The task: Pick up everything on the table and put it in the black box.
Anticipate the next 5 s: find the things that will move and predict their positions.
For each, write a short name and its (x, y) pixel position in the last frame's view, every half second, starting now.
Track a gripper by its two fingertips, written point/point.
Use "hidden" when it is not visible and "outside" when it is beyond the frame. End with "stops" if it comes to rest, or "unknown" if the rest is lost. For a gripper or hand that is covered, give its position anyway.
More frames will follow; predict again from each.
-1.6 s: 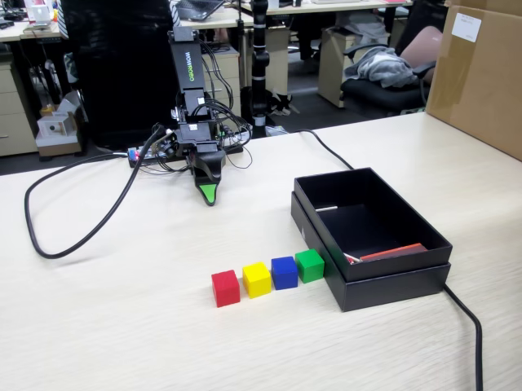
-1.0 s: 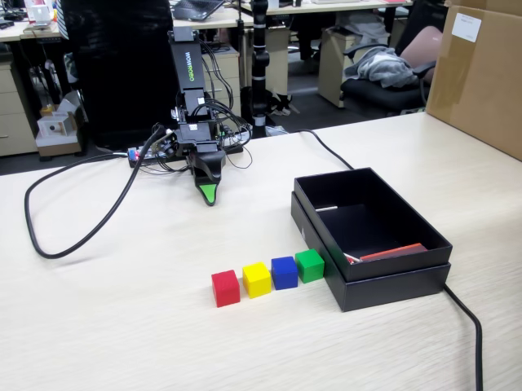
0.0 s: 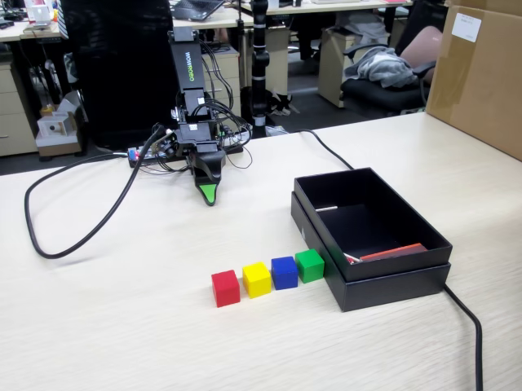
red cube: (226, 288) (226, 288) (226, 288) (226, 288) (226, 288) (226, 288) (226, 288) (222, 249) (292, 205) (345, 207) (347, 221)
robot gripper: (210, 204)/(214, 182) (210, 204)/(214, 182) (210, 204)/(214, 182) (207, 204)/(210, 187) (204, 191)/(208, 190) (214, 243)/(225, 255) (221, 277)/(228, 295) (216, 251)/(221, 266) (286, 209)/(297, 217) (336, 201)/(360, 201) (294, 208)/(319, 207)

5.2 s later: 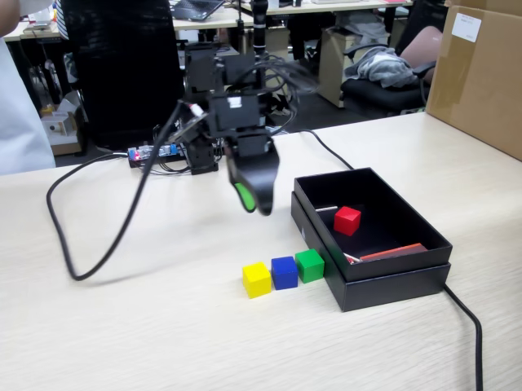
yellow cube: (257, 279) (257, 279) (256, 224) (307, 201) (340, 220) (342, 234) stops
blue cube: (285, 273) (285, 273) (285, 273) (285, 273) (285, 273) (285, 273) (285, 273) (285, 273) (301, 254) (328, 222) (351, 199)
robot gripper: (250, 211)/(266, 214) (246, 268)/(259, 289) (249, 224)/(259, 236) (300, 203)/(313, 212) (334, 220)/(349, 230) (312, 198)/(334, 196) (291, 203)/(316, 202) (279, 249)/(301, 264) (292, 251)/(311, 268) (320, 222)/(338, 233) (343, 200)/(361, 205)

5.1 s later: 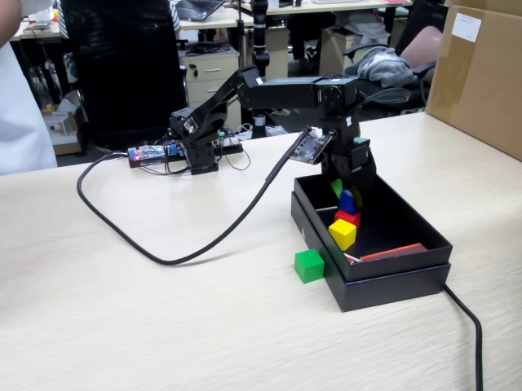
green cube: (310, 266) (310, 266) (310, 266) (305, 247) (308, 224) (343, 187) (342, 196) (342, 204) (342, 210) stops
robot gripper: (343, 200)/(363, 204) (325, 175)/(356, 172) (291, 235)/(314, 248) (291, 236)/(309, 247) (299, 229)/(312, 239) (335, 191)/(350, 202) (287, 179)/(299, 178) (240, 166)/(247, 155) (203, 160)/(208, 139) (211, 180)/(217, 156) (219, 200)/(226, 173)

